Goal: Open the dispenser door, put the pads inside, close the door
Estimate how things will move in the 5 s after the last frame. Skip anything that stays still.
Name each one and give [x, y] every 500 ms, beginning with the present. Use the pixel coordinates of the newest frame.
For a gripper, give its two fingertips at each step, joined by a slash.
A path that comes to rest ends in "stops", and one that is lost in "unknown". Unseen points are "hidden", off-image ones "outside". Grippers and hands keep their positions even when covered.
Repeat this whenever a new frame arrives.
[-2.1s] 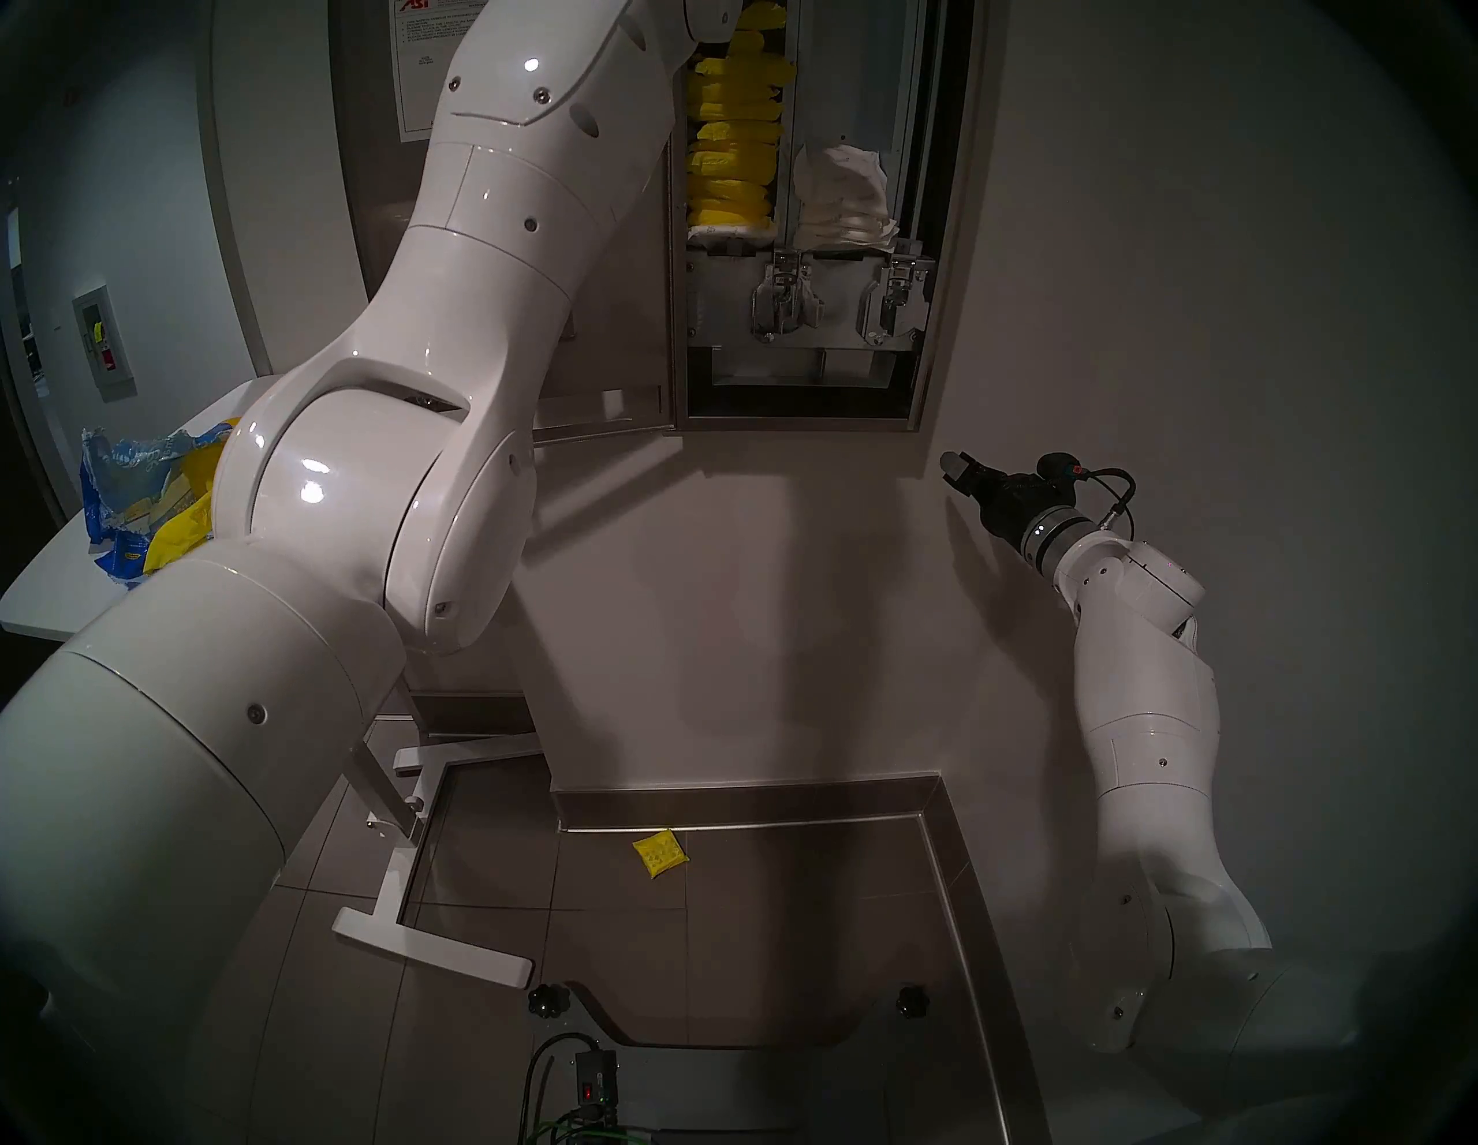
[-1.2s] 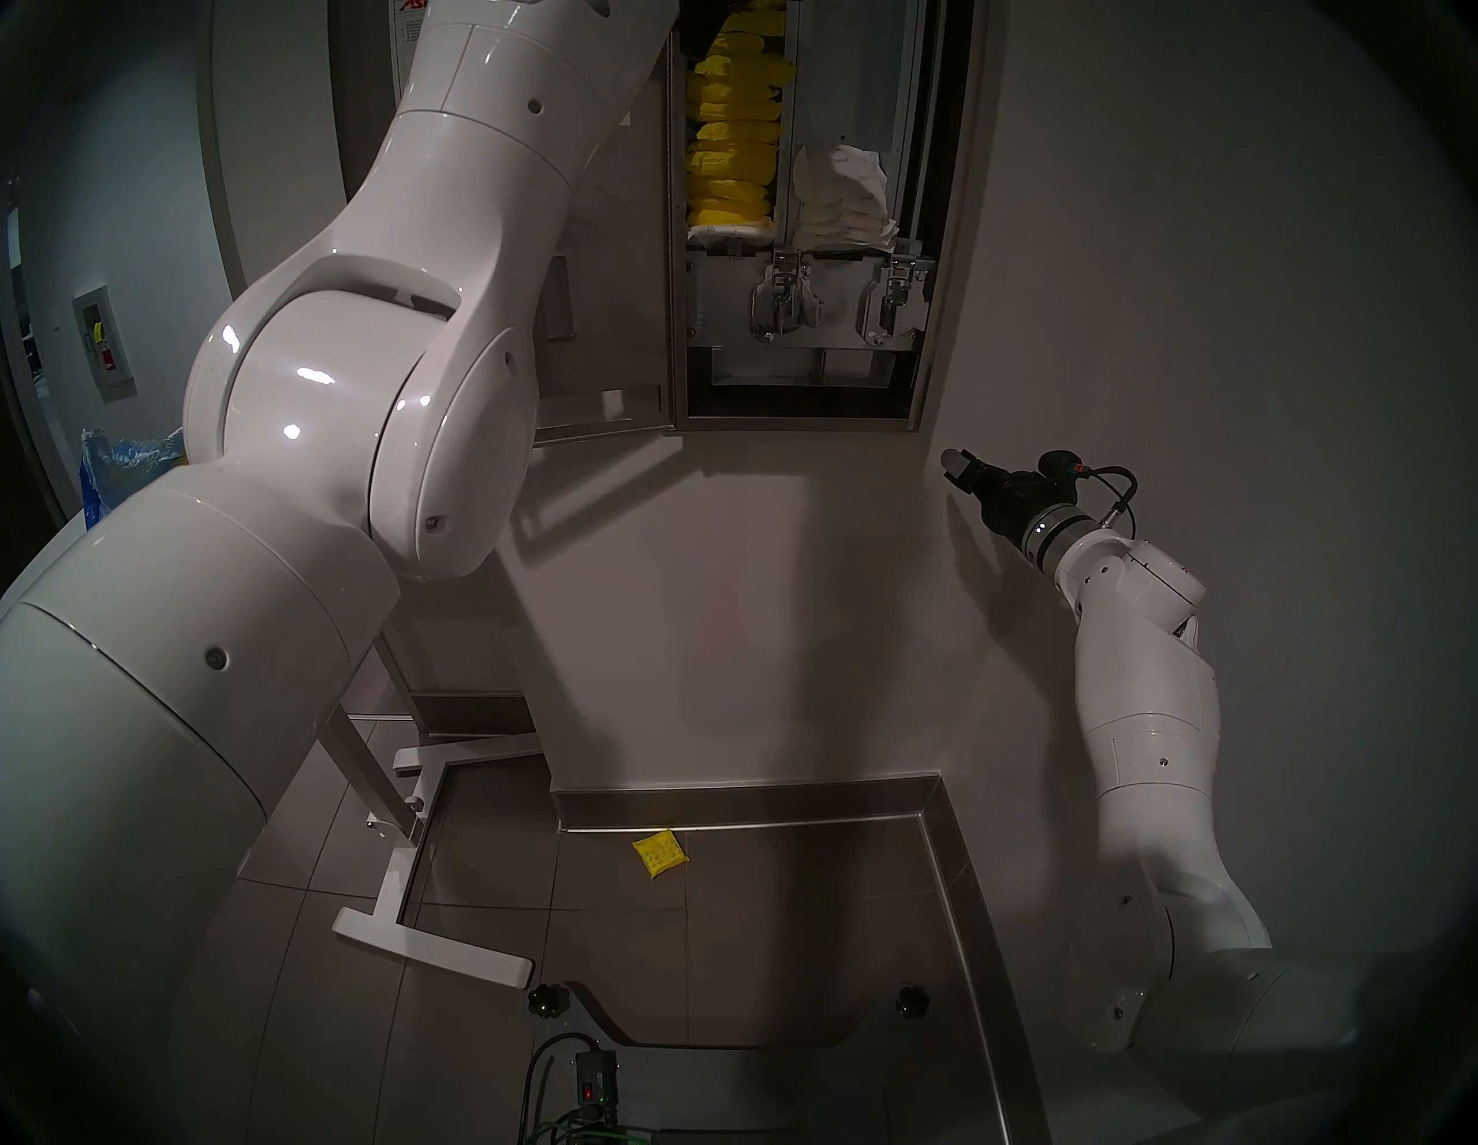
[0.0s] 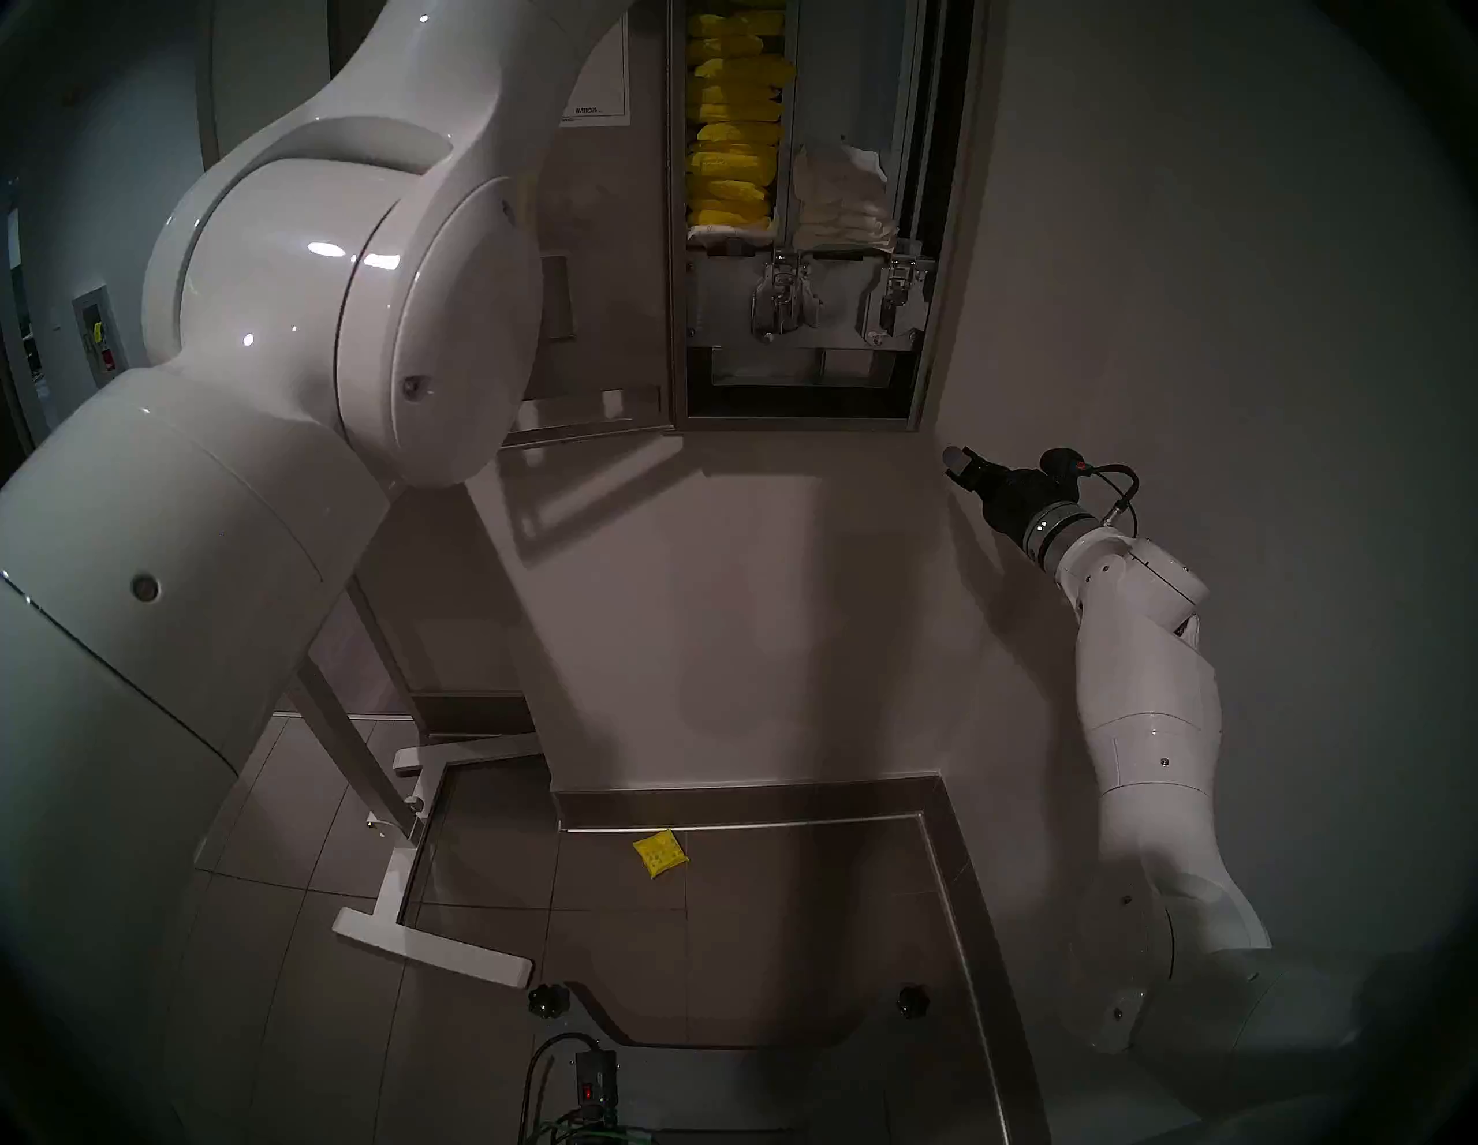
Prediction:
robot's left gripper: outside outside outside outside outside outside outside outside [220, 155]/[222, 154] [233, 186]/[235, 186] [278, 204]/[280, 204]

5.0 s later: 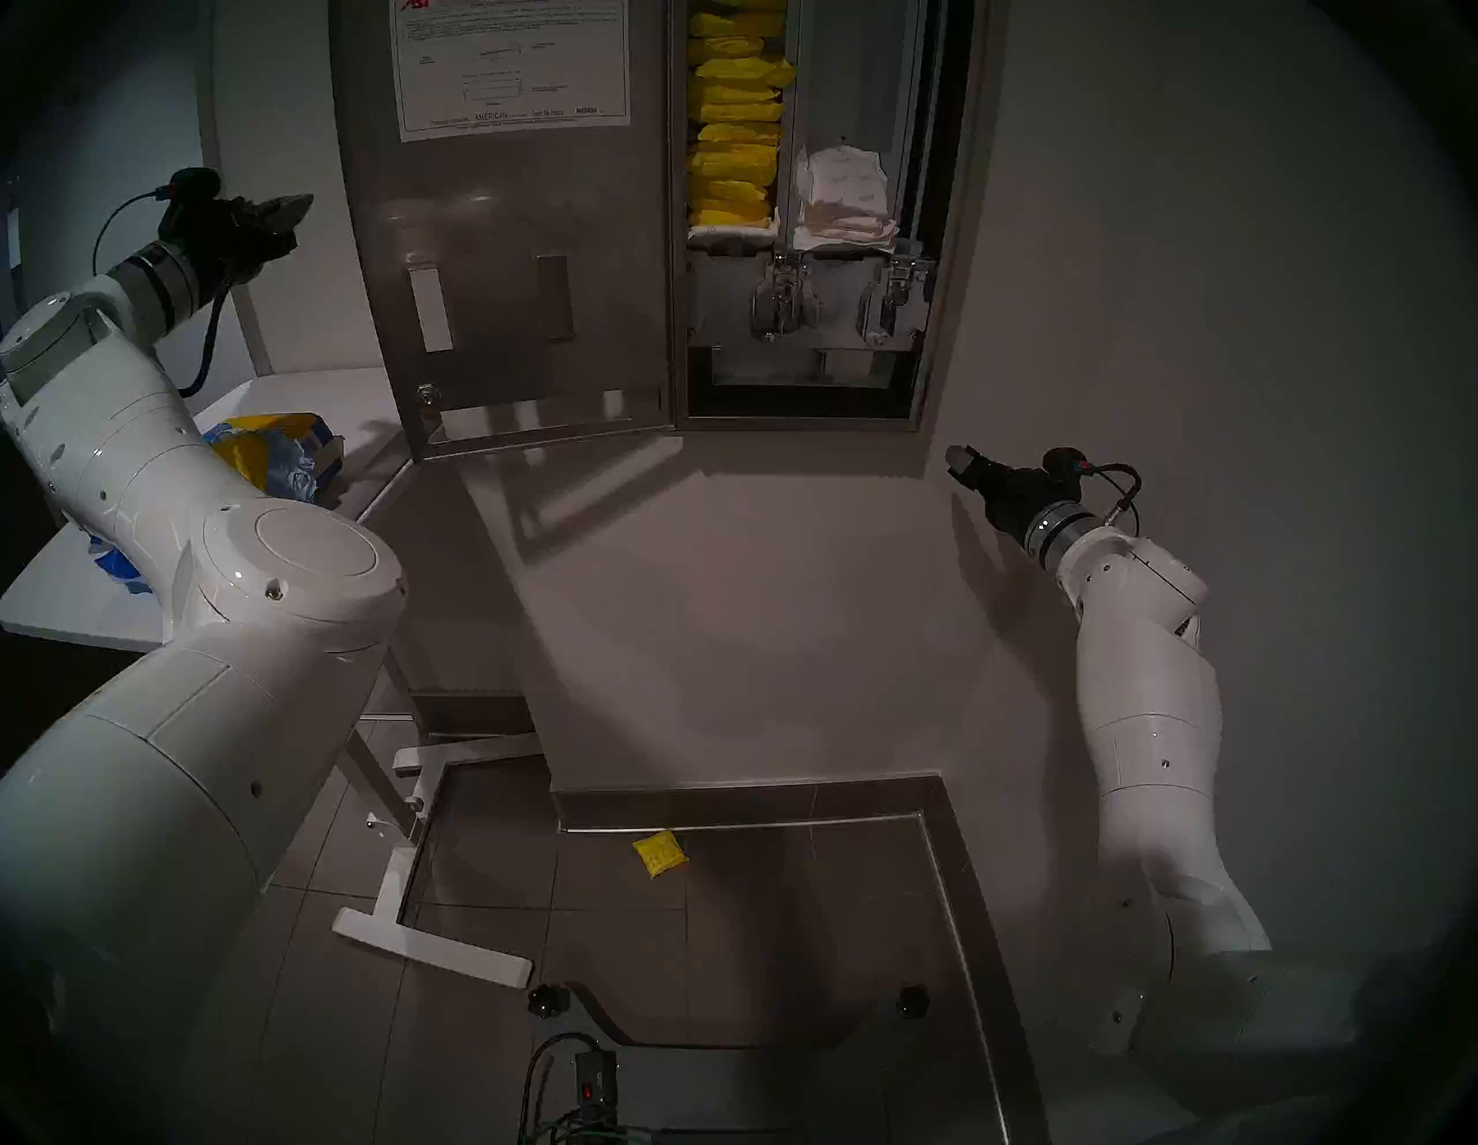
stainless steel dispenser door: [510, 212] [510, 212] [509, 214] [506, 217] [506, 219] [506, 221] [507, 223] [512, 228] [534, 235] [620, 248] [755, 246]
robot's left gripper: [278, 204]/[280, 204] [348, 217]/[350, 217] [342, 186]/[344, 186] [333, 138]/[334, 137] [342, 135]/[344, 134] [337, 136]/[339, 135] [335, 136]/[337, 135] [342, 138]/[345, 136] [378, 122]/[381, 120] [524, 102]/[526, 100] [624, 168]/[625, 166]

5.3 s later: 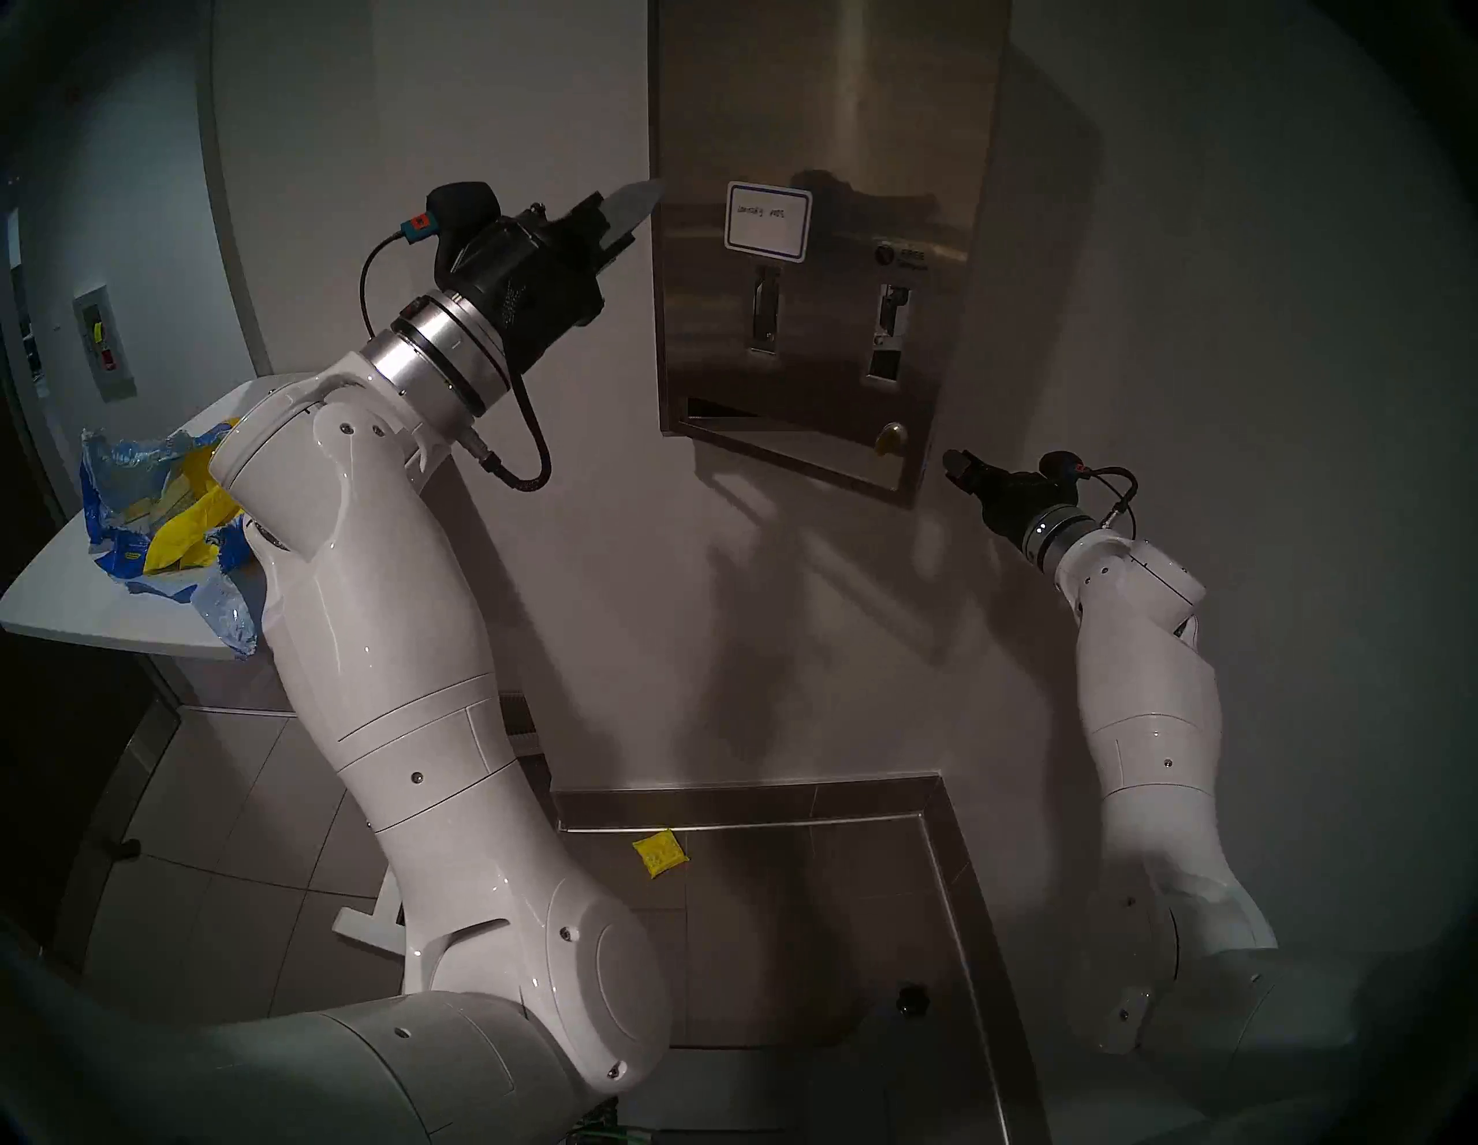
robot's left gripper: [623, 211]/[624, 209] [634, 329]/[636, 328] [581, 413]/[583, 414] [507, 486]/[510, 487] [501, 469]/[503, 470] [500, 467]/[503, 467] [498, 461]/[501, 462] stops
robot's right gripper: [1004, 490]/[965, 465] [1005, 486]/[967, 461] [1005, 487]/[967, 461] [1005, 486]/[967, 461] [1032, 463]/[990, 438] [1058, 366]/[1011, 343] [1063, 286]/[1040, 276] [1058, 190]/[1057, 190] [1062, 167]/[1061, 166] [1019, 175]/[1018, 175] [993, 219]/[991, 219]

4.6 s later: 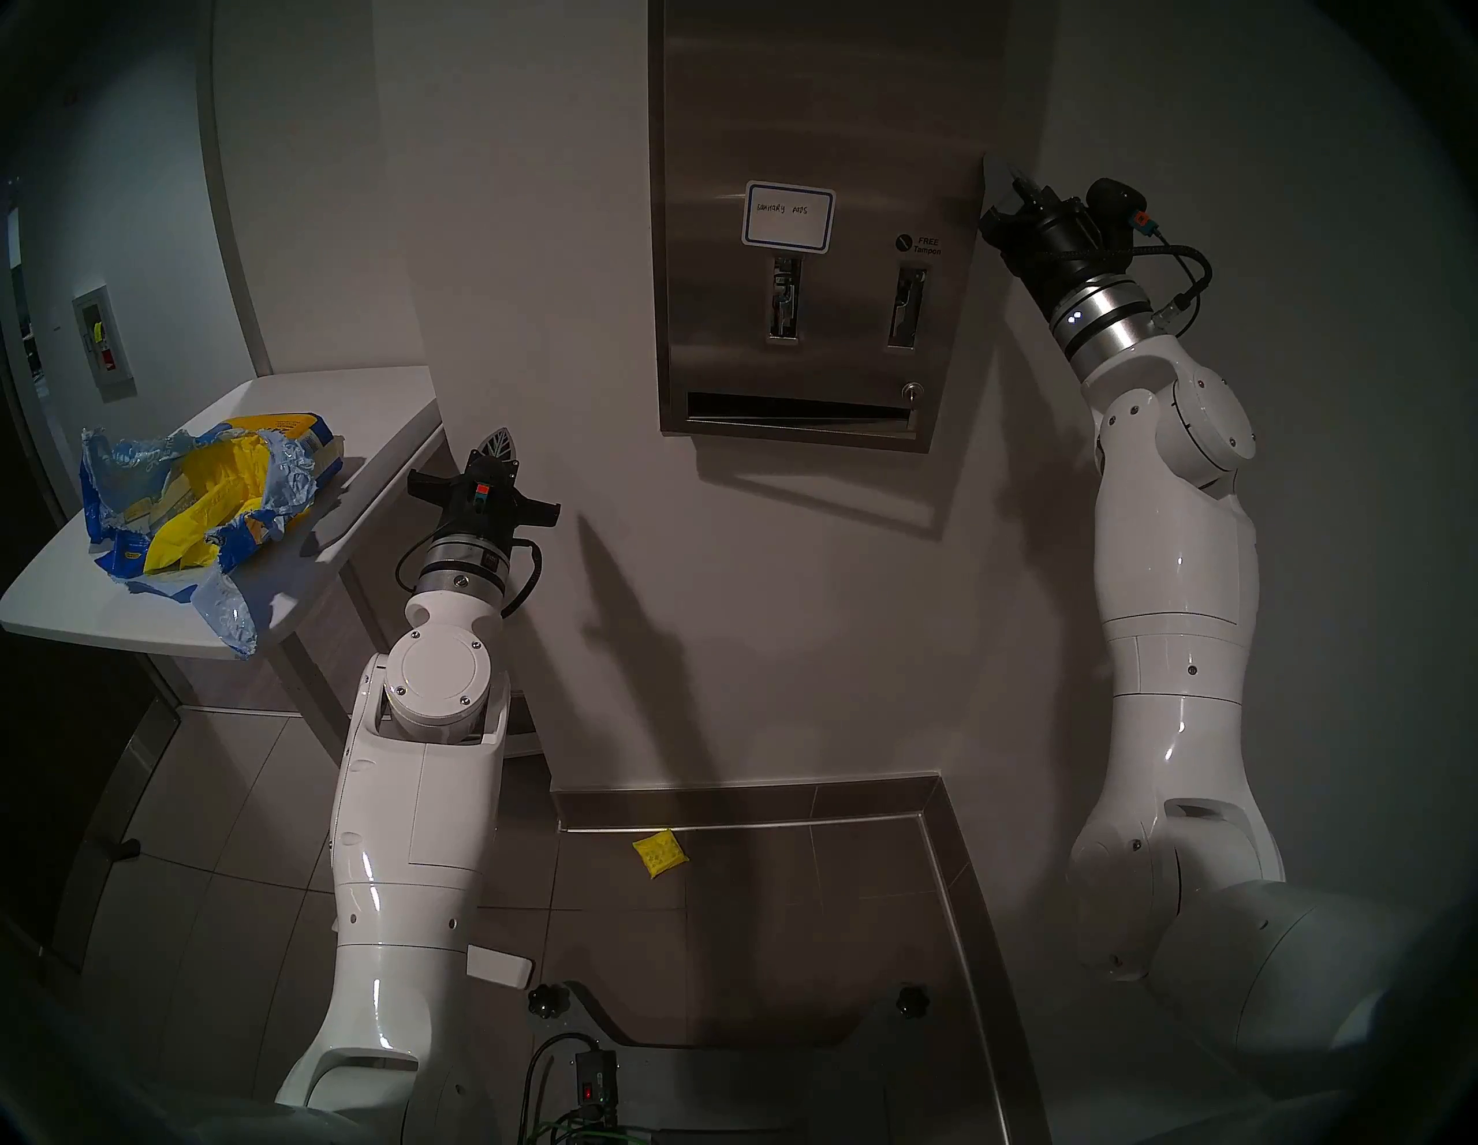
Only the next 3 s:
robot's right gripper: [1015, 183]/[1013, 183] [989, 224]/[987, 223] [989, 227]/[988, 227] [1000, 230]/[999, 230] [1007, 232]/[1005, 232] [1012, 238]/[1011, 238] [1025, 281]/[1023, 281]

